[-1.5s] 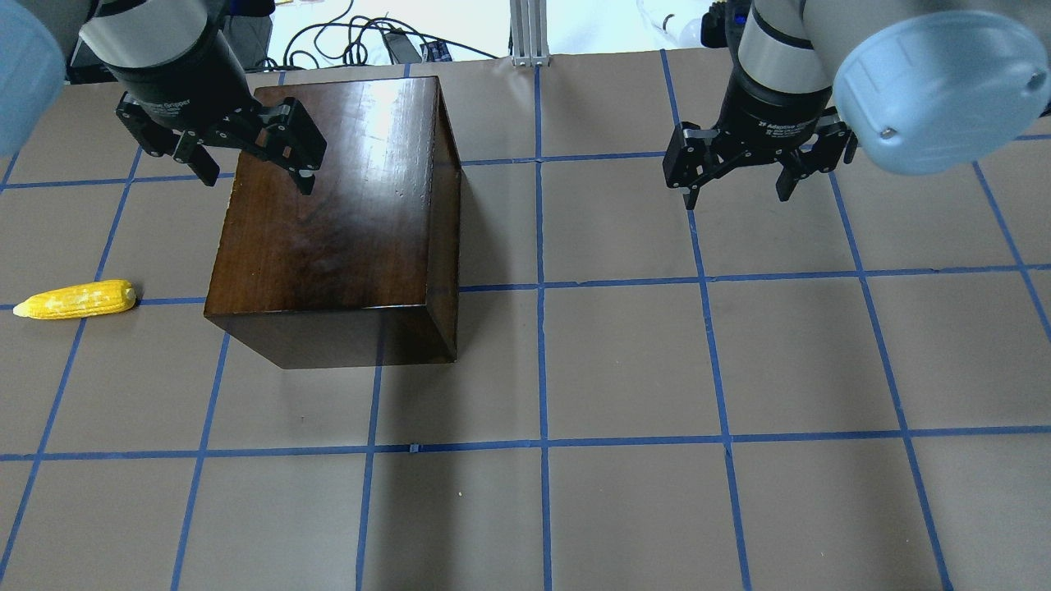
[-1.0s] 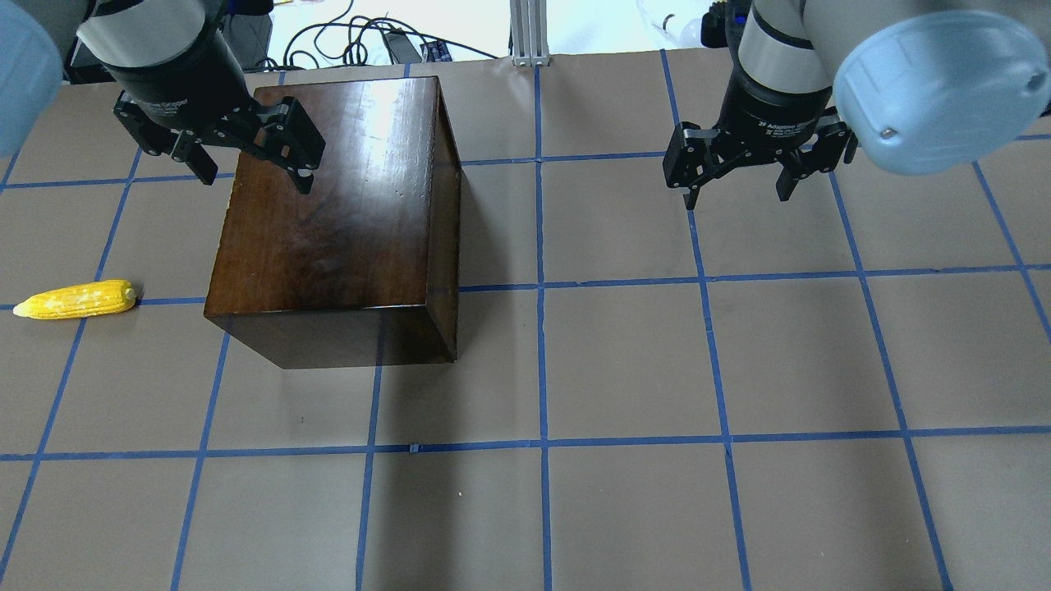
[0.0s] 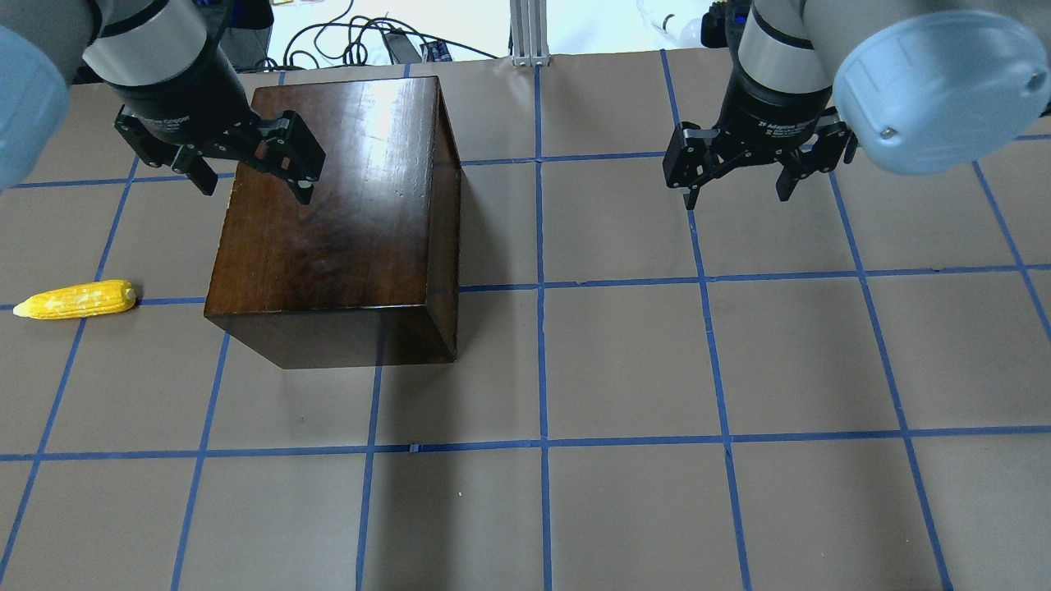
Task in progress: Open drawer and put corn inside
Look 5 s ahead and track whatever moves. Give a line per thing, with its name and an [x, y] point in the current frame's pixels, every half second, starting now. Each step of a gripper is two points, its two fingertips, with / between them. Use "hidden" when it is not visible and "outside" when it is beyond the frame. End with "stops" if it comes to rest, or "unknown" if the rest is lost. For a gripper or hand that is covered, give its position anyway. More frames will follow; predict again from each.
robot's left gripper: [218, 188]/[306, 196] [214, 184]/[302, 189] [219, 172]/[307, 176] [223, 168]/[308, 174] [179, 167]/[266, 169] [119, 173]/[194, 166] [107, 196]/[170, 194] [131, 214]/[182, 217] [150, 231]/[198, 231] [172, 231]/[218, 225] [183, 233]/[228, 224]

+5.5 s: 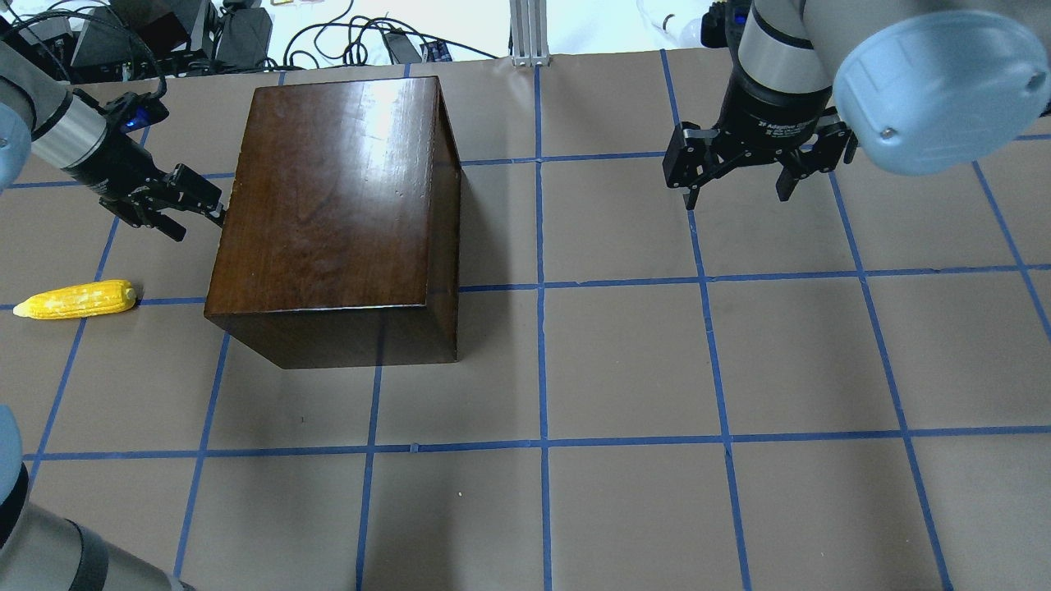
wooden drawer with white handle: hidden hidden hidden [305, 220] [293, 221] [274, 222] [259, 223] [249, 223] [239, 225] stops
robot's left gripper: [186, 236]/[231, 226] [189, 238]/[234, 227] [191, 239]/[236, 228] [189, 239]/[233, 228] [175, 239]/[219, 227] [152, 242]/[197, 227] [135, 245]/[179, 229] [126, 247]/[170, 230] [112, 251]/[157, 233] [108, 251]/[153, 234] [102, 248]/[147, 230]

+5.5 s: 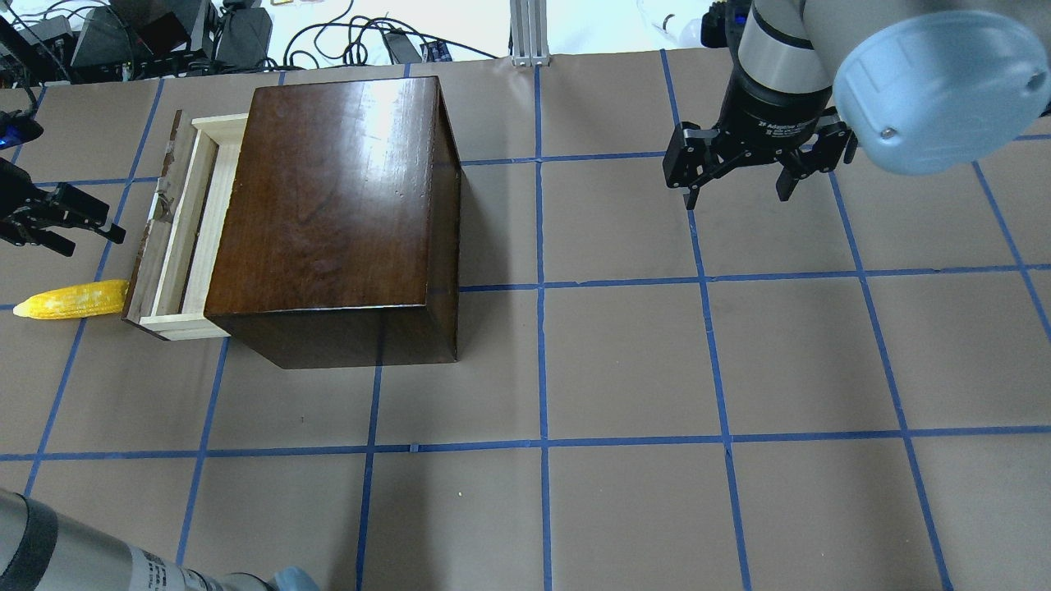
yellow corn cob: [76, 300] [76, 300] [76, 300] [76, 300] [76, 300] [76, 300] [75, 299] [73, 294] [71, 289] [65, 279] [50, 228]
robot's left gripper: [76, 250]/[123, 238] [38, 253]/[82, 266] [31, 249]/[57, 284] [39, 272]/[45, 315] [53, 279]/[52, 324] [64, 283]/[63, 327] [70, 281]/[71, 323] [80, 284]/[83, 311] [80, 289]/[82, 301] [69, 278]/[71, 291] [42, 231]/[47, 244]

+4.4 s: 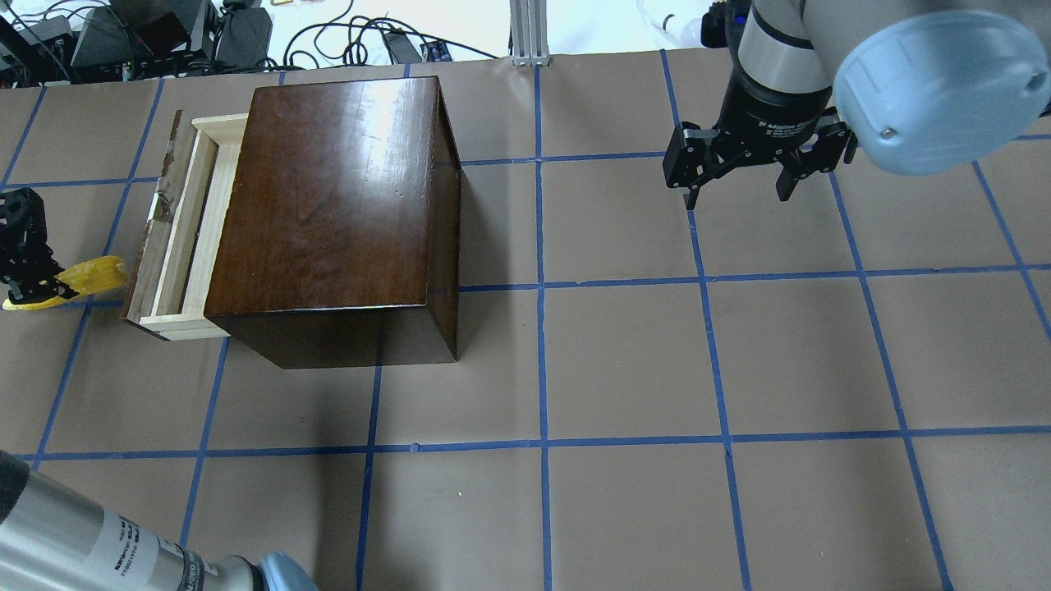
yellow corn cob: [69, 284] [50, 235] [61, 185] [102, 158] [145, 165] [166, 181] [197, 200] [223, 219] [202, 225] stops
robot's left gripper: [73, 283]/[75, 295] [44, 238]/[48, 251] [52, 183]/[63, 194] [98, 153]/[114, 160] [143, 167]/[161, 168] [165, 191]/[182, 190] [165, 197]/[196, 194] [137, 182]/[201, 175] [121, 137]/[195, 135] [152, 119]/[236, 120] [229, 137]/[312, 137]

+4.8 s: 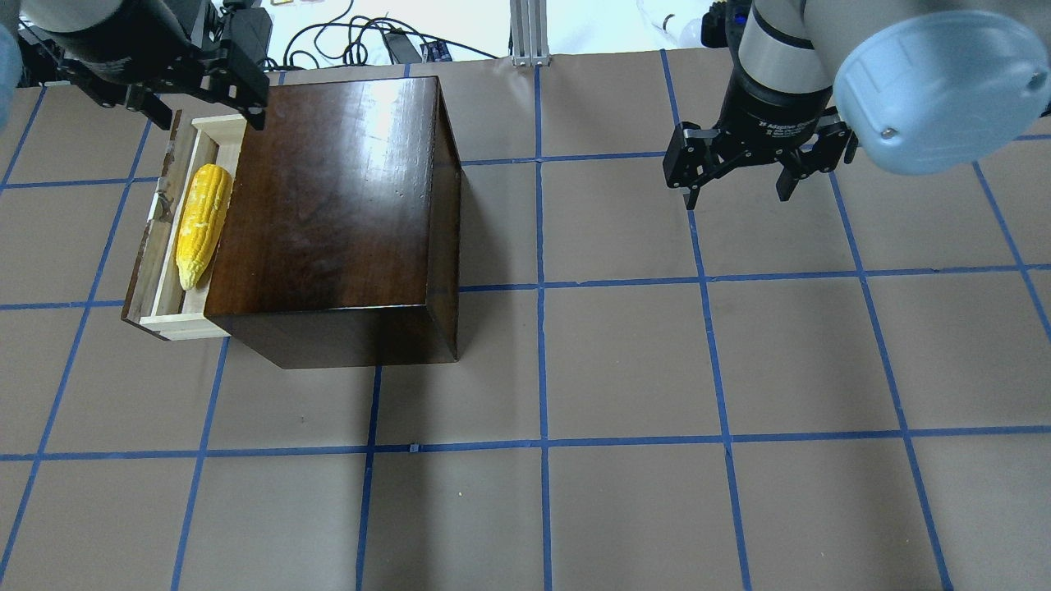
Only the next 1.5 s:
robot's left gripper: [212, 132]/[297, 132] [235, 144]/[318, 144] [231, 149]/[316, 145] [229, 154]/[315, 150]

